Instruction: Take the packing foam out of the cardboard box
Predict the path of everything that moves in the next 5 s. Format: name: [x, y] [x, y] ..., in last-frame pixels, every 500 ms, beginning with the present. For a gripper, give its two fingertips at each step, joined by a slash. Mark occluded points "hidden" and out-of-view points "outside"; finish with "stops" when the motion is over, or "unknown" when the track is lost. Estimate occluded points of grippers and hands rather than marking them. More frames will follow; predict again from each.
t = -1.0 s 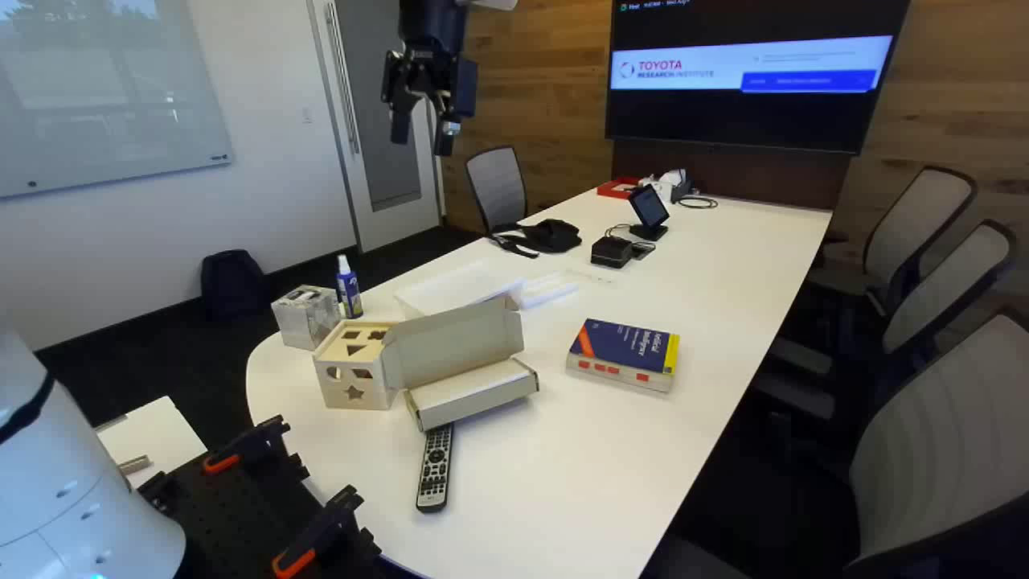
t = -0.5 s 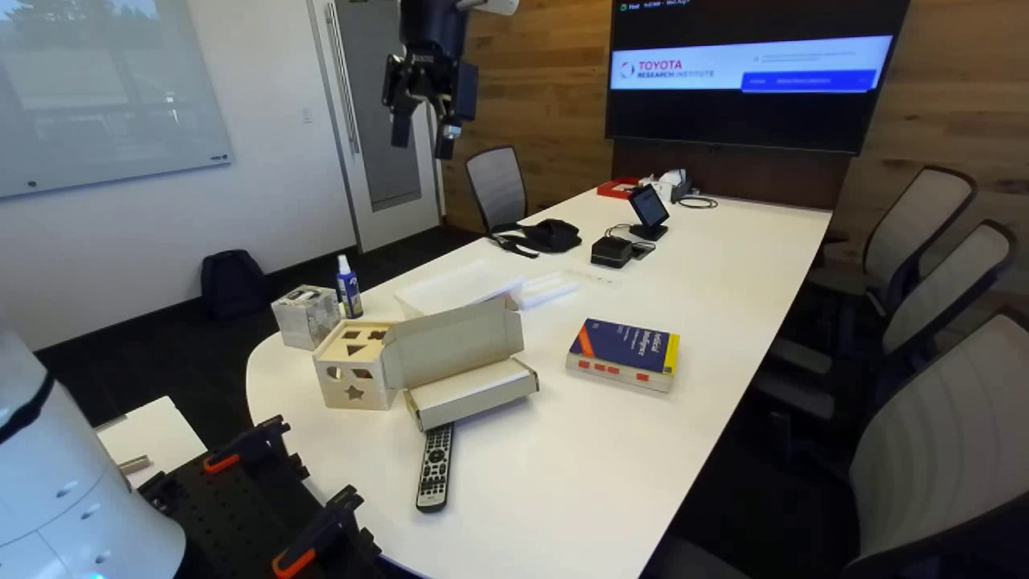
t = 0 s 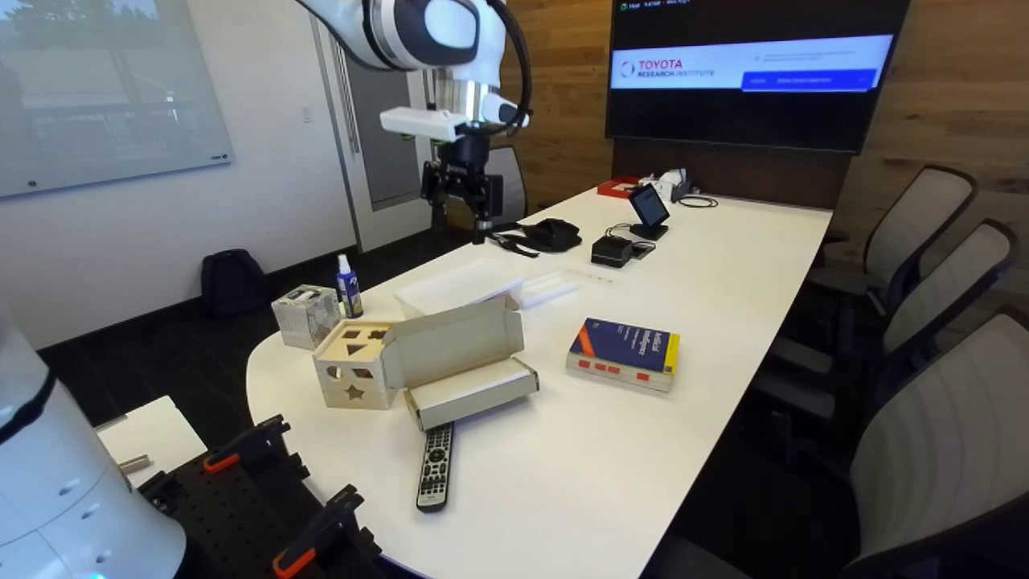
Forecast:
gripper: [478, 243]/[439, 230] [485, 316]/[452, 296] [489, 360]/[461, 335] [498, 372]/[471, 347] [510, 379]/[485, 354] [515, 384]/[492, 359] [518, 385]/[494, 359] [515, 384]/[497, 362] [510, 381]/[504, 375] stops

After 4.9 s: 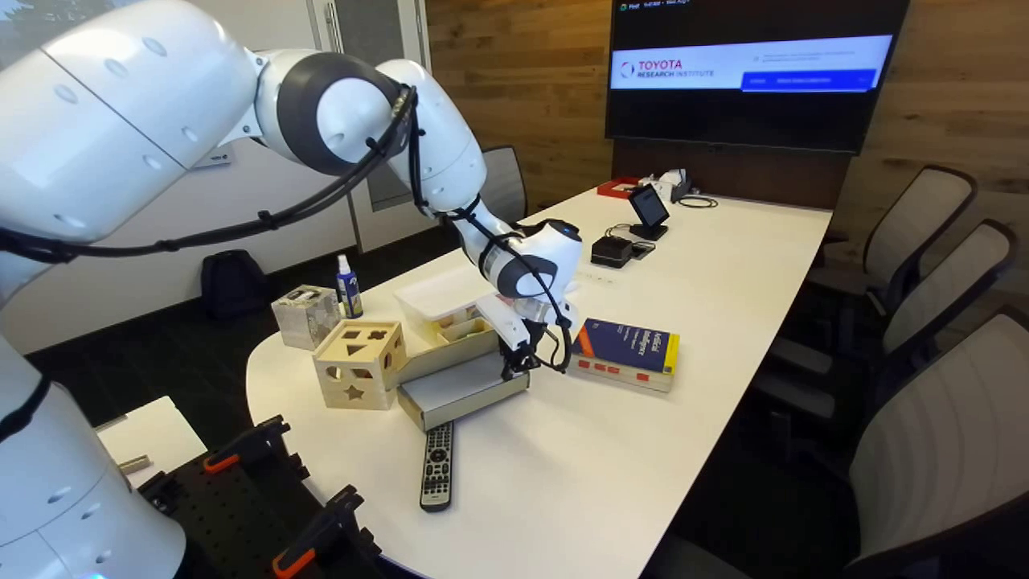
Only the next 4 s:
white packing foam: [460, 383] [455, 376] [457, 368] [486, 362] [507, 378] [535, 420] [540, 429] stops
gripper: [507, 378]/[506, 378] [501, 359]/[500, 358] [505, 348]/[504, 347] [533, 344]/[532, 344] [563, 367]/[562, 366] [575, 383]/[568, 372] [562, 386]/[539, 354] [515, 370]/[485, 335] [485, 377]/[453, 345]

